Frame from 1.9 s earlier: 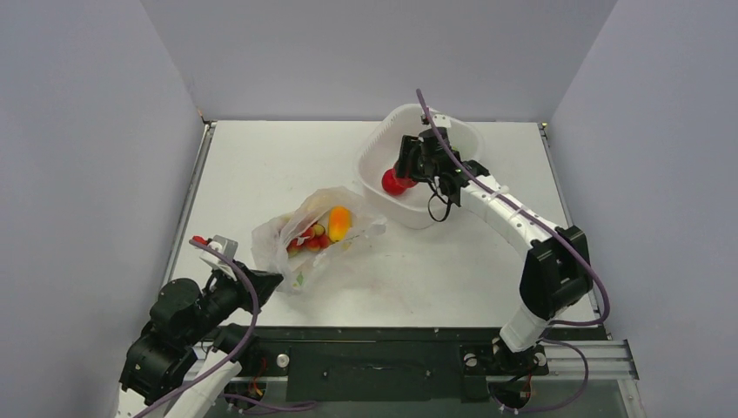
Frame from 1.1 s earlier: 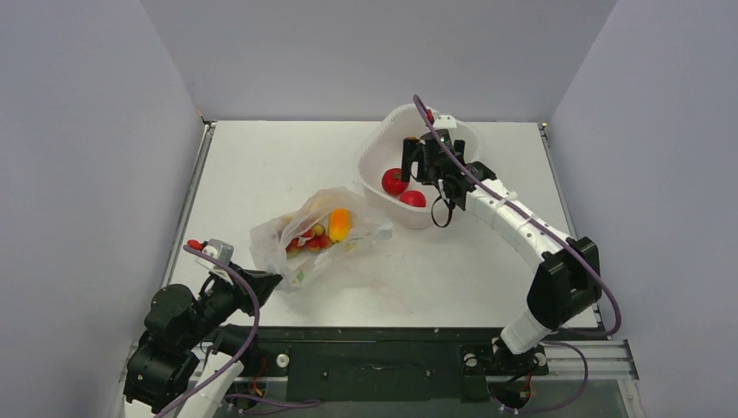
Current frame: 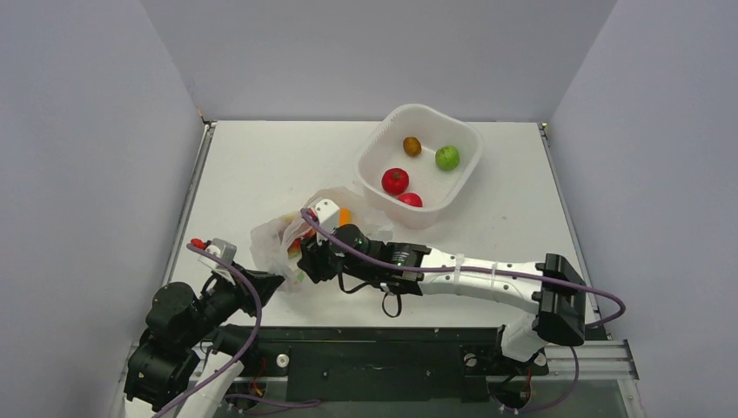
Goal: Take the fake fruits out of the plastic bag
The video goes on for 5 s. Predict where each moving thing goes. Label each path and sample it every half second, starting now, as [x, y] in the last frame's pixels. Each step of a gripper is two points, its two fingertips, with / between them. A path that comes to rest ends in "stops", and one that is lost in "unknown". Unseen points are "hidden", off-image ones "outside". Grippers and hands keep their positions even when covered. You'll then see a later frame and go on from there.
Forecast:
bunch of red lychees: [308, 239] [307, 238] [303, 240] [301, 241] [303, 241] [309, 249] [313, 255] [319, 260] [310, 246] [336, 197] [397, 158]
robot's right gripper: [299, 263]/[308, 256] [303, 258]/[314, 250] [298, 239]/[315, 229] [296, 234]/[308, 227] [304, 234]/[312, 229] [310, 238]/[319, 233] [322, 245]/[330, 240] [331, 254]/[339, 248] [315, 235]/[323, 229] [346, 184]/[354, 180] [421, 137]/[431, 139]

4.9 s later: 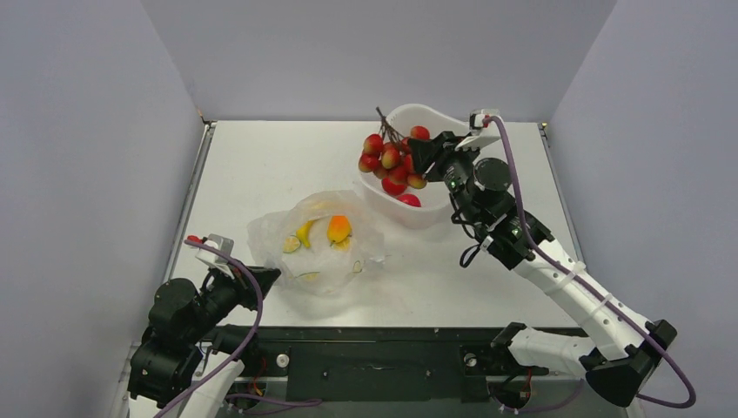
translucent plastic bag: [317, 242] [317, 242] [316, 242] [316, 243] [316, 244] [316, 243] [318, 239] [320, 238] [314, 261] [298, 258] [299, 254]
bunch of red lychees: [394, 155] [416, 180] [420, 188] stops
yellow banana: [311, 225] [311, 225] [311, 225] [311, 225] [311, 225] [311, 225] [310, 227] [307, 234] [294, 259] [271, 256] [272, 245]
orange mango: [339, 227] [339, 227] [339, 227] [339, 227] [339, 227] [339, 226] [335, 221] [326, 225] [307, 259] [280, 253] [285, 238]
robot's left gripper: [279, 270]/[279, 270] [279, 270]/[279, 270] [279, 270]/[279, 270] [280, 270]/[280, 270] [280, 270]/[280, 270] [280, 270]/[280, 270] [280, 270]/[280, 270] [282, 269]/[282, 269] [292, 278]/[292, 278] stops
robot's right gripper: [411, 140]/[420, 140] [427, 166]/[435, 169] [418, 180]/[431, 185] [398, 165]/[427, 169] [316, 213]/[335, 203] [313, 249]/[323, 243] [319, 244]/[335, 236] [324, 235]/[343, 228] [313, 246]/[337, 236] [299, 264]/[326, 249] [310, 251]/[333, 242]

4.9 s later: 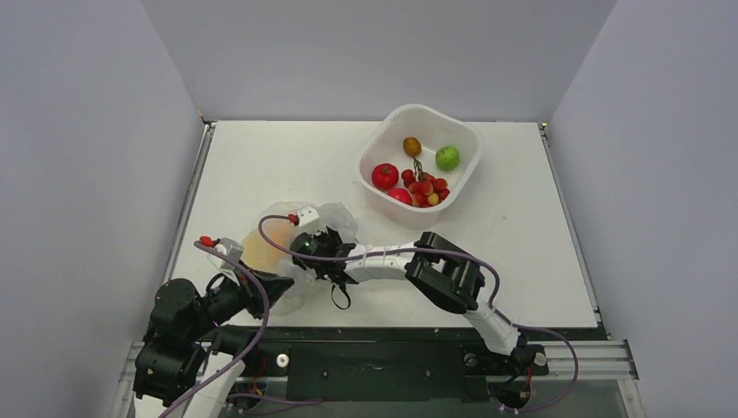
translucent plastic bag: [294, 255] [334, 244] [333, 246] [334, 243] [336, 239] [338, 242] [339, 249] [340, 256] [338, 256] [342, 253] [336, 256]
yellow banana: [265, 247] [316, 231] [314, 232] [309, 229] [305, 226] [313, 228] [328, 237] [342, 245] [343, 246] [339, 240] [339, 241]
orange mango: [276, 240] [349, 224] [344, 224] [337, 221] [331, 218] [342, 223] [350, 234] [358, 244] [356, 249] stops
robot's left gripper: [292, 279]/[292, 279] [296, 276]/[296, 276] [307, 282]/[307, 282] [308, 282]/[308, 282] [308, 282]/[308, 282] [306, 270]/[306, 270] [297, 242]/[297, 242] [316, 249]/[316, 249] [320, 255]/[320, 255] [294, 256]/[301, 267] [284, 208]/[295, 212]
robot's right gripper: [303, 252]/[327, 242] [374, 251]/[398, 247] [332, 249]/[361, 242] [325, 245]/[354, 245] [316, 239]/[345, 238] [366, 228]/[389, 229] [409, 209]/[439, 212] [347, 237]/[375, 232] [344, 239]/[376, 237] [355, 241]/[388, 233] [353, 241]/[382, 231]

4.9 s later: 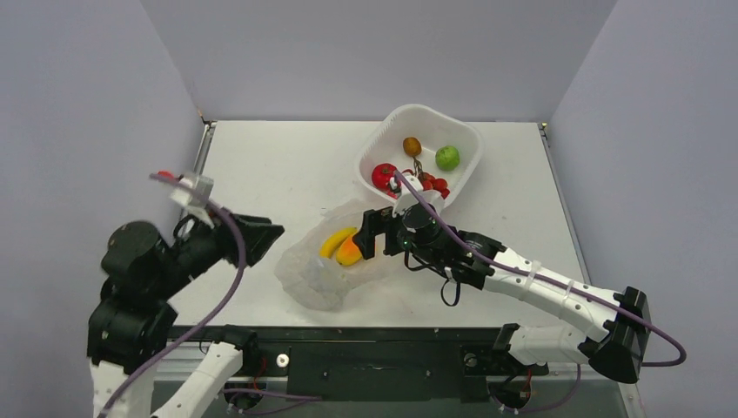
translucent plastic bag: [336, 255] [336, 260] [337, 266] [339, 271] [341, 269] [347, 269] [353, 270] [356, 267] [346, 264] [340, 258] [338, 257]
yellow banana: [338, 241] [345, 243] [347, 245] [340, 251] [341, 253] [340, 257] [339, 262] [349, 253] [348, 244] [332, 251] [323, 260]
orange mango: [351, 251] [353, 251] [353, 251] [348, 257] [343, 265] [343, 265] [346, 265] [354, 259] [350, 256] [344, 252] [339, 250]
robot's left gripper: [273, 221]/[282, 225] [353, 219]/[367, 228] [364, 222]/[364, 222] [344, 227]/[344, 227] [348, 223]/[348, 223] [353, 220]/[353, 220] [372, 218]/[372, 218] [367, 218]/[367, 218] [339, 223]/[339, 223] [339, 228]/[339, 228] [341, 232]/[341, 232]
robot's right gripper: [354, 238]/[384, 229] [362, 253]/[389, 241] [368, 260]/[394, 249] [359, 256]/[368, 253] [351, 255]/[365, 251] [346, 250]/[354, 248] [350, 249]/[361, 247] [367, 248]/[383, 246] [350, 259]/[375, 254] [335, 256]/[365, 249] [336, 251]/[367, 244]

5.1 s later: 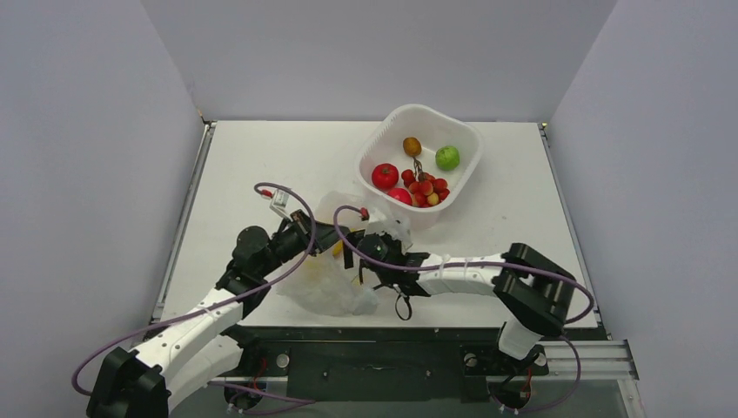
translucent plastic bag: [339, 257] [384, 261] [377, 271] [378, 275] [376, 276] [371, 274] [358, 256] [366, 261] [357, 260] [351, 255] [343, 261]
yellow banana: [323, 262] [394, 294] [390, 293] [392, 295] [391, 296] [384, 287] [363, 252] [363, 247] [358, 242] [342, 225] [326, 186]
orange mango: [339, 251] [407, 275] [400, 303] [402, 313] [405, 314] [407, 311] [374, 274] [382, 276] [377, 275] [375, 278] [358, 275]
robot's left gripper: [349, 228]/[349, 228] [354, 213]/[354, 213] [346, 242]/[346, 242] [346, 242]/[346, 242] [346, 243]/[346, 243] [344, 242]/[344, 242] [334, 239]/[334, 239] [318, 217]/[318, 217] [312, 222]/[312, 222] [319, 236]/[319, 236] [314, 230]/[314, 230]
robot's right gripper: [347, 247]/[378, 241] [367, 236]/[401, 230] [370, 263]/[403, 257] [387, 272]/[417, 270] [382, 277]/[403, 275] [373, 267]/[382, 265] [347, 243]/[355, 240] [345, 262]/[352, 256] [347, 252]/[355, 246] [329, 225]/[338, 219] [313, 172]/[323, 168]

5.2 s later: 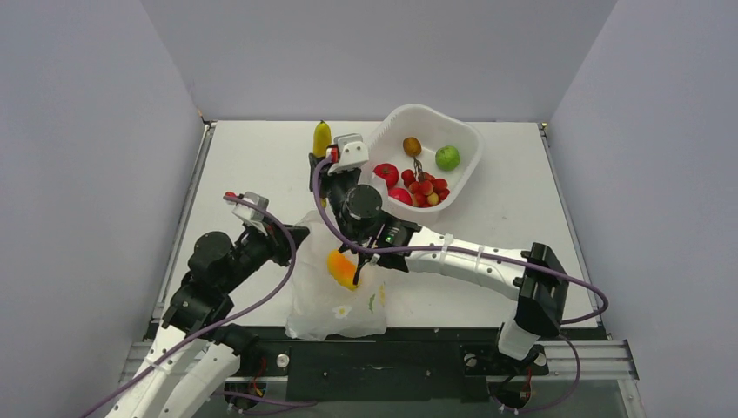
translucent plastic bag: [338, 269] [330, 260] [321, 253] [325, 254] [329, 254] [330, 255] [328, 256] [328, 257] [338, 257] [347, 256] [338, 262]
pinkish-red round fruit: [399, 199] hidden [399, 199] [392, 195] [385, 192] stops
yellow banana: [322, 163] [342, 143] [437, 130] [418, 172] [406, 186] hidden hidden [402, 189] stops
orange mango: [343, 270] [327, 262] [320, 261] [319, 259] [320, 257] [321, 257] [320, 257] [321, 256] [329, 257] [337, 262] [331, 266]
robot's left gripper: [308, 229]/[308, 229] [295, 211]/[295, 211] [277, 214]/[277, 214] [284, 217]/[284, 217] [289, 219]/[289, 219] [294, 221]/[294, 221] [293, 220]/[293, 220] [296, 221]/[296, 221] [324, 227]/[324, 227] [314, 233]/[314, 233] [311, 233]/[311, 233]
robot's right gripper: [312, 153]/[324, 151] [328, 133]/[339, 131] [428, 130]/[436, 133] [411, 169]/[427, 172] [410, 163]/[436, 164] [369, 226]/[393, 216] [356, 235]/[382, 219] [316, 257]/[330, 251] [341, 233]/[356, 230] [338, 245]/[360, 237] [317, 266]/[342, 252]

